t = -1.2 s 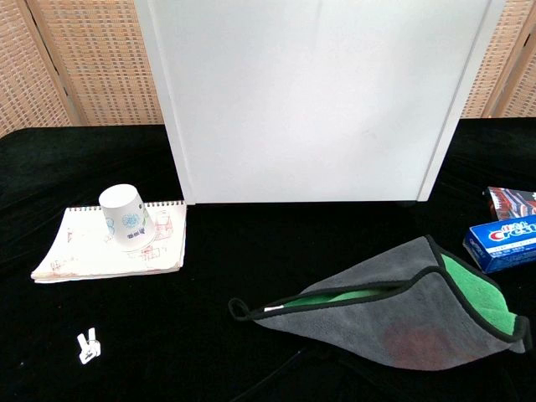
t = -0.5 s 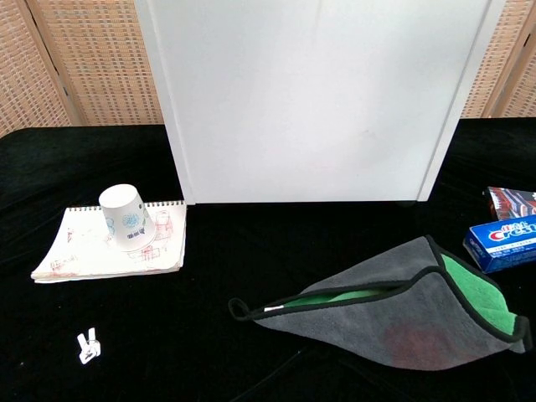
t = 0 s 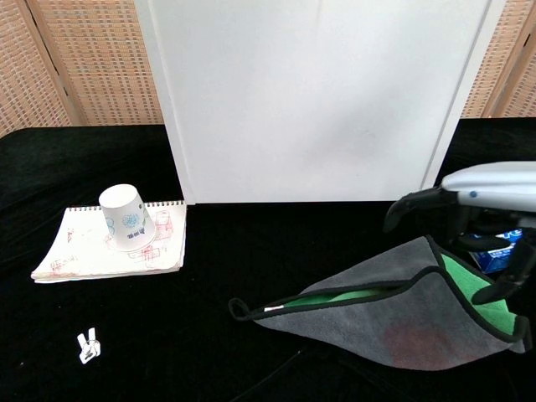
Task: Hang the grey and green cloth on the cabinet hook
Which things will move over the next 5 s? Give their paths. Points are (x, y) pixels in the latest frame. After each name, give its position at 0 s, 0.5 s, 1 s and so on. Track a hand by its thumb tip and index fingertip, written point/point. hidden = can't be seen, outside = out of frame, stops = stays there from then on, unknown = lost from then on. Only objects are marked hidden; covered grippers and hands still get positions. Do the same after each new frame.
grey and green cloth: (404, 308) (404, 308) (404, 308) (406, 313) (404, 303) (396, 255) (408, 165) (407, 141) (396, 136) (391, 136) (394, 143)
five-fingered robot hand: (473, 300)/(386, 229) (404, 319)/(330, 256) (398, 331)/(332, 275) (384, 317)/(355, 289) (380, 290)/(366, 273) (400, 228)/(385, 205) (441, 141)/(429, 110) (437, 110)/(430, 79) (421, 101)/(417, 72) (413, 102)/(412, 72) (415, 110)/(415, 80)

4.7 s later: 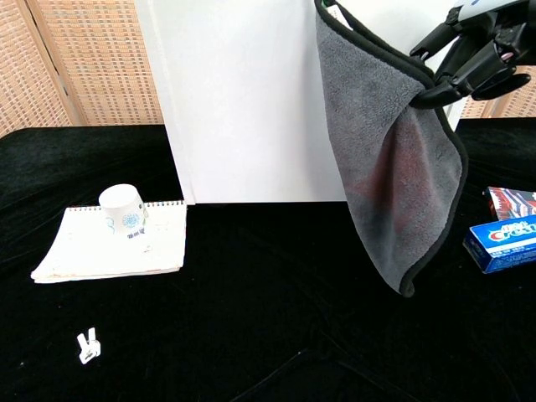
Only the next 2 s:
grey and green cloth: (391, 137) (396, 147) (381, 188) (337, 184) (336, 184)
five-fingered robot hand: (412, 103)/(412, 73) (417, 114)/(417, 85) (426, 142)/(394, 98) (489, 133)/(448, 80) outside

